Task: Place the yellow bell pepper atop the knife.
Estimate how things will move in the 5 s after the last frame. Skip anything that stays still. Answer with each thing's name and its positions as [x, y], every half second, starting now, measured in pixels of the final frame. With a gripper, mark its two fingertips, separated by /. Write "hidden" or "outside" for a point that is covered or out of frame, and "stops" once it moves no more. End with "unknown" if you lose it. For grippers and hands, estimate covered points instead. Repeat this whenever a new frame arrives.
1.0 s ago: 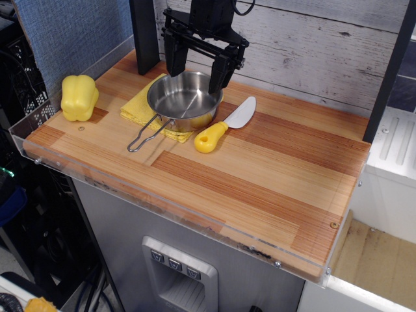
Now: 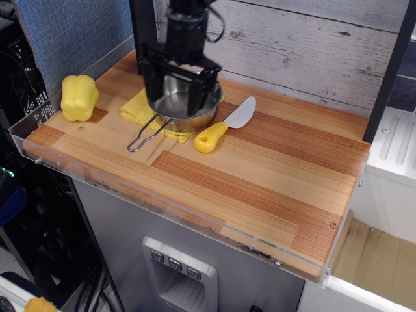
yellow bell pepper: [79, 97] [79, 97] [80, 97] [79, 97] [83, 97] [91, 68] [168, 47] [268, 77] [304, 123] [280, 139] [235, 146]
black robot gripper: [153, 100]/[193, 115] [92, 85]/[134, 95] [56, 85]/[96, 91] [52, 91]/[91, 98] [62, 94]/[97, 101] [69, 64]/[109, 72] [147, 43]/[188, 52] [244, 68]/[290, 83] [284, 113]/[325, 132] [260, 132]/[301, 150] [209, 138]/[254, 151]

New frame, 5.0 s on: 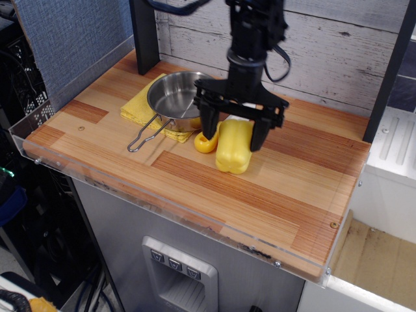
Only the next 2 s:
black robot gripper: [209, 138]/[254, 151] [201, 97]/[248, 107] [176, 35]/[221, 44] [169, 29]/[211, 45] [167, 29]/[209, 45]

